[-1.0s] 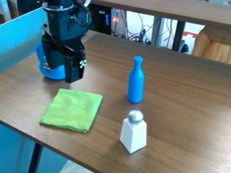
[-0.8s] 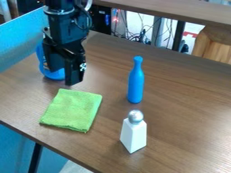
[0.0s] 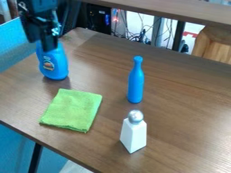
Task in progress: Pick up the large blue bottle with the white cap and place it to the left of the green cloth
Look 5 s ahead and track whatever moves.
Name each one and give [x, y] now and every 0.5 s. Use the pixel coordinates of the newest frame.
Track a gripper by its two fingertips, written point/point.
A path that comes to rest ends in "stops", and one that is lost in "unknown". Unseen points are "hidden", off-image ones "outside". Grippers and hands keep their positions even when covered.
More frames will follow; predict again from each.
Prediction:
large blue bottle with white cap: [52, 56] [52, 56] [52, 56] [52, 56] [52, 56] [53, 56] [54, 56] [47, 60] [13, 74] [11, 84] [10, 86]
black robot gripper: [34, 40]/[50, 49] [23, 29]/[37, 37] [23, 26]/[38, 33] [25, 29]/[40, 36] [32, 32]/[47, 39] [43, 34]/[58, 41] [44, 36]/[54, 40] [37, 40]/[47, 44] [0, 51]/[9, 55] [0, 59]/[7, 63] [0, 61]/[7, 65]

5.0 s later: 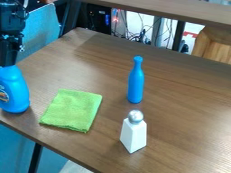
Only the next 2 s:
black robot gripper: [0, 61]/[7, 65] [0, 58]/[7, 65] [0, 52]/[7, 60] [5, 41]/[14, 50] [19, 35]/[36, 46]

